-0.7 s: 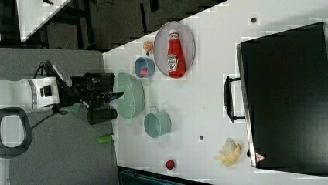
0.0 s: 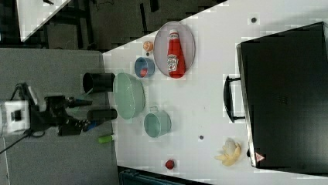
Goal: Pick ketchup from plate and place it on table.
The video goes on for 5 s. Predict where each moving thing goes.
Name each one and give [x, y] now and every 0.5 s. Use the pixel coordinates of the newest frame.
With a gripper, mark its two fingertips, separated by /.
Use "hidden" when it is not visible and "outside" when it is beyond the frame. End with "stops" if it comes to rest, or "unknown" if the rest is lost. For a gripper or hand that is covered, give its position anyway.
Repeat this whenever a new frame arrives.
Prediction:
red ketchup bottle: [176, 55] [176, 55] [176, 55] [175, 54] [174, 52] [172, 50] [162, 49] [154, 58] [168, 78] [182, 98] [192, 98]
black robot gripper: [102, 122]/[92, 103] [131, 102]/[123, 89] [160, 82]/[154, 76] [177, 70]/[171, 67] [178, 66]/[172, 64] [179, 63]/[174, 61] [170, 63]/[165, 61] [163, 74]/[158, 71] [175, 94]/[170, 90] [187, 114]/[182, 108] [197, 113]/[192, 108]

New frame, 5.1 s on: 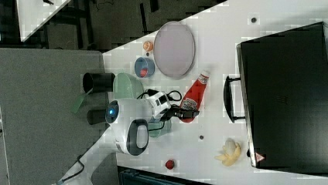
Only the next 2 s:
red ketchup bottle: [194, 98] [198, 98] [202, 99] stops
black robot gripper: [199, 113]/[194, 108] [173, 108]/[163, 100] [146, 103]/[133, 92] [129, 110]/[114, 95] [119, 122]/[106, 104]

